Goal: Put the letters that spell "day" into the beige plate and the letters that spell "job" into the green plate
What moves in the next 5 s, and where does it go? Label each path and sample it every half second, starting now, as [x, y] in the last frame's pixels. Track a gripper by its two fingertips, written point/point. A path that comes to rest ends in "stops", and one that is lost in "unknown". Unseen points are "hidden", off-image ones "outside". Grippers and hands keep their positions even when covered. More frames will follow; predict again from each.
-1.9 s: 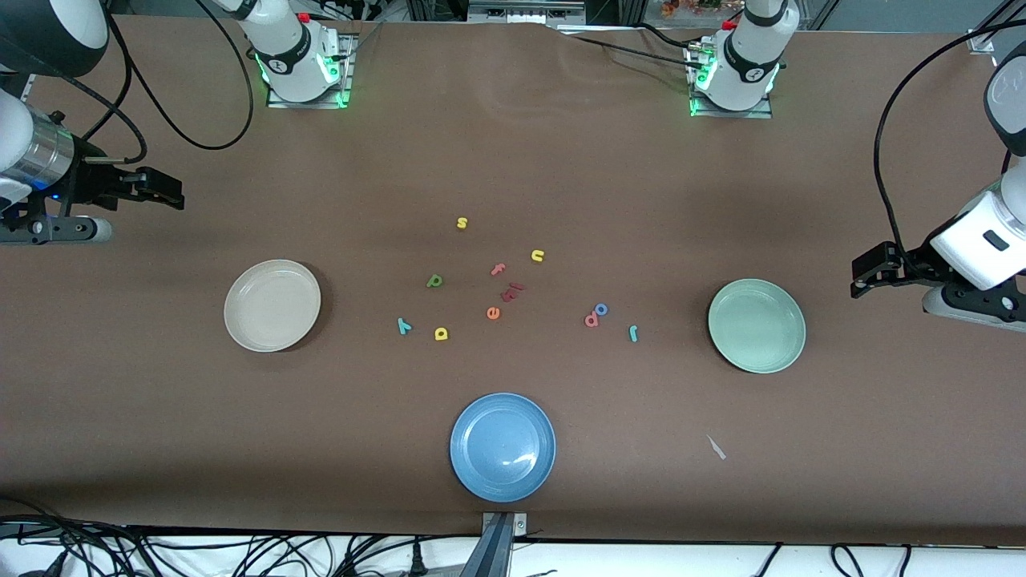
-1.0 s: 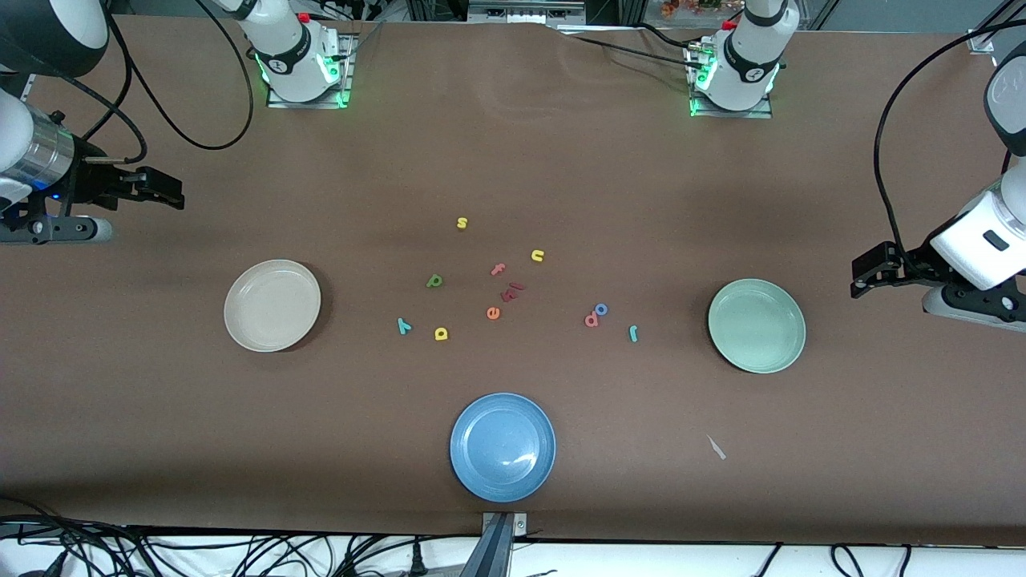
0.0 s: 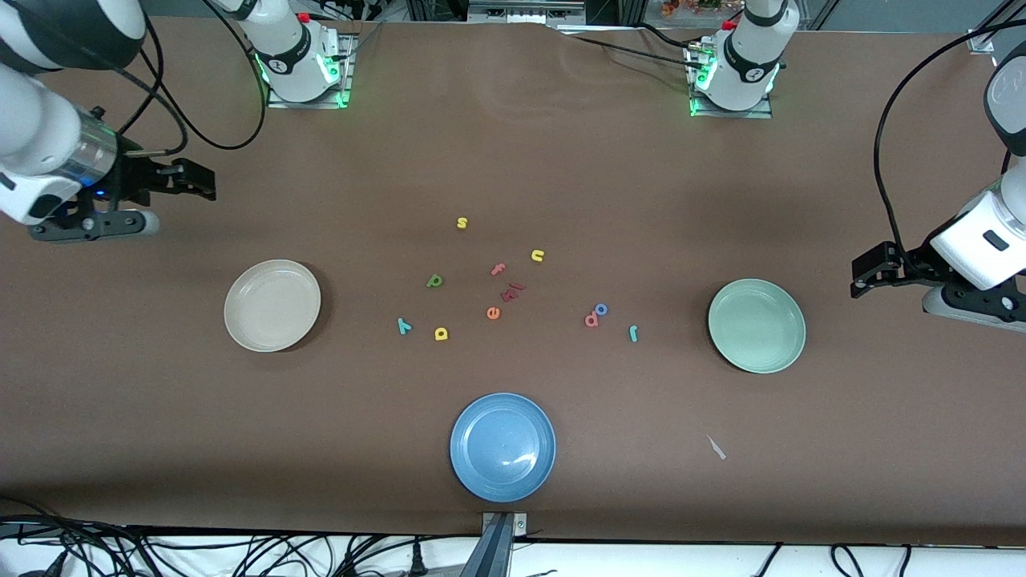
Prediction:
robot's left gripper: [855, 292]/[921, 305] [855, 293]/[921, 305] [838, 291]/[901, 303] [766, 298]/[823, 304] [678, 303]/[727, 300] [628, 312]/[672, 307] [622, 329]/[662, 323] [616, 330]/[648, 325] [617, 333]/[644, 328] [621, 333]/[638, 329] [627, 332]/[633, 331]
robot's right gripper: [154, 200]/[213, 195] [215, 194]/[273, 182] [281, 199]/[337, 197] [353, 233]/[403, 241] [389, 260]/[430, 277] [408, 266]/[443, 288] [417, 267]/[450, 289] [417, 269]/[449, 290] [424, 268]/[450, 285] [430, 273]/[445, 282] [433, 275]/[442, 281]

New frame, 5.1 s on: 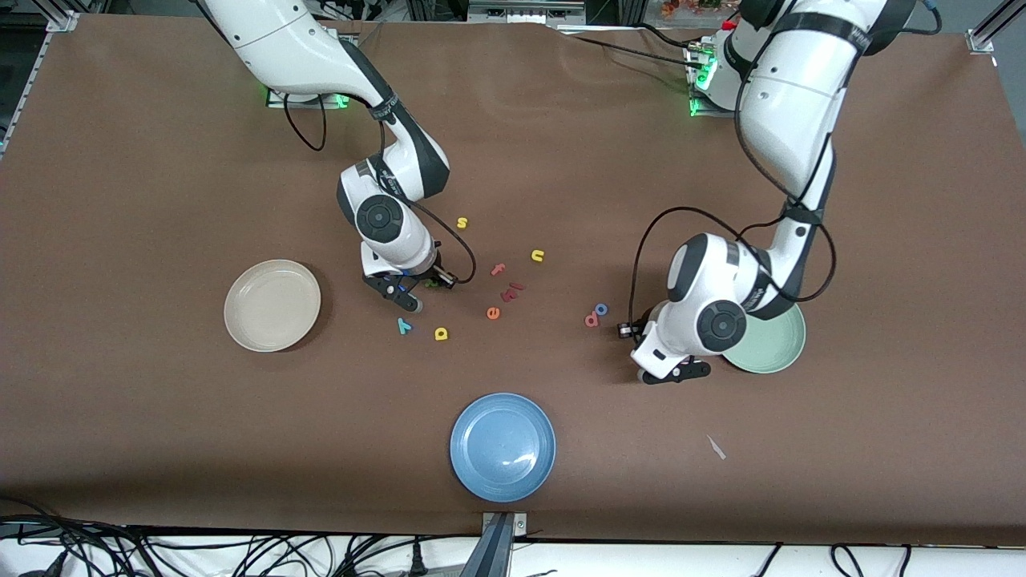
green letter d: [434, 280] [413, 282] [346, 289] [308, 293] hidden [273, 301] stops
robot's left gripper: [632, 328]/[637, 327] [725, 291]/[731, 291] [744, 302]/[750, 302] [734, 310]/[767, 305] [676, 315]/[712, 286] [630, 329]/[650, 291] [587, 329]/[598, 290] [580, 329]/[587, 291] [585, 339]/[590, 304] [585, 340]/[588, 306] [584, 338]/[586, 315]
robot's right gripper: [433, 275]/[442, 281] [413, 274]/[424, 278] [342, 282]/[354, 282] [280, 294]/[293, 292] [281, 301]/[322, 294] [325, 312]/[368, 303] [362, 324]/[404, 312] [380, 328]/[419, 315] [387, 331]/[419, 320] [393, 334]/[415, 325] [399, 333]/[410, 329]

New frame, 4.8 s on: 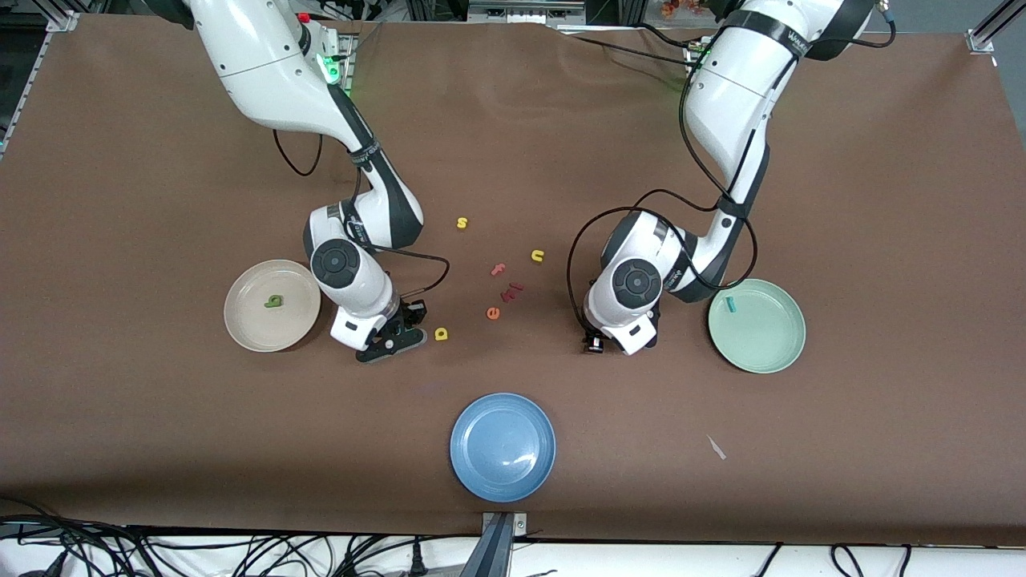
robot's left gripper: [584, 340]/[587, 310] [585, 335]/[587, 321] [613, 344]/[616, 328] [726, 329]/[734, 314] [757, 327]/[769, 311] [716, 331]/[739, 300] [621, 328]/[637, 296] [598, 330]/[611, 302] [592, 324]/[604, 298] [593, 320]/[600, 304] [595, 318]/[600, 308]
robot's right gripper: [399, 333]/[410, 329] [380, 336]/[391, 333] [328, 332]/[340, 328] [294, 317]/[306, 313] [277, 321]/[310, 309] [329, 321]/[372, 311] [379, 325]/[421, 319] [401, 337]/[442, 330] [416, 339]/[457, 331] [426, 339]/[459, 330] [434, 339]/[450, 335]

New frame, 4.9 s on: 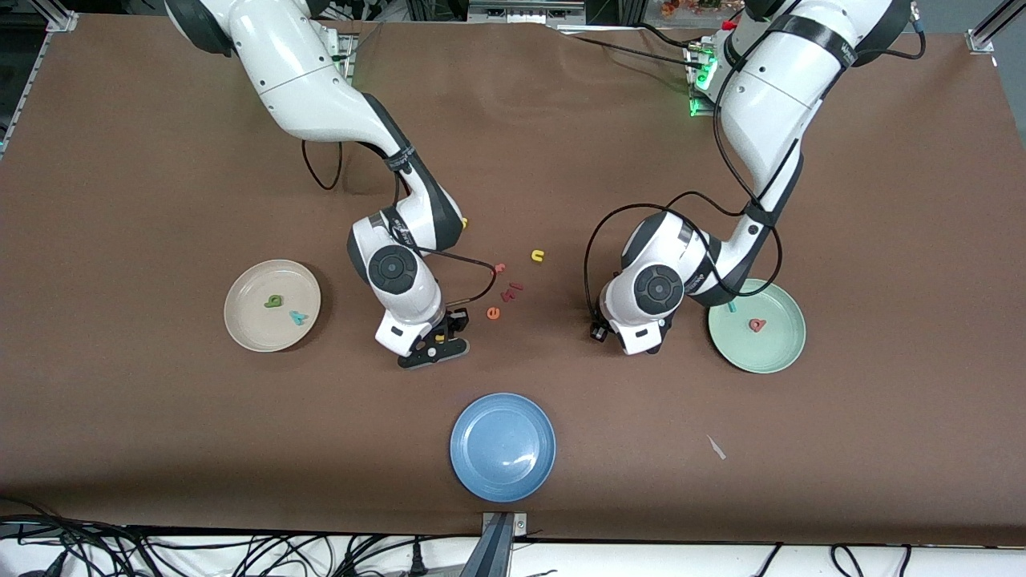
yellow letter a: [441, 333] [441, 333] hidden hidden hidden hidden hidden [274, 333] stops
robot's left gripper: [595, 318]/[599, 307] [614, 324]/[619, 314] [724, 310]/[731, 300] [747, 300]/[761, 287] [766, 333]/[802, 302] [815, 321]/[867, 304] [842, 304]/[904, 308] stops
robot's right gripper: [433, 340]/[451, 335] [433, 336]/[445, 333] [371, 339]/[384, 335] [299, 330]/[313, 326] [275, 319]/[289, 314] [261, 310]/[306, 297] [255, 281]/[305, 271] [263, 262]/[315, 252] [222, 230]/[278, 222] [150, 198]/[210, 193] [108, 188]/[169, 188]

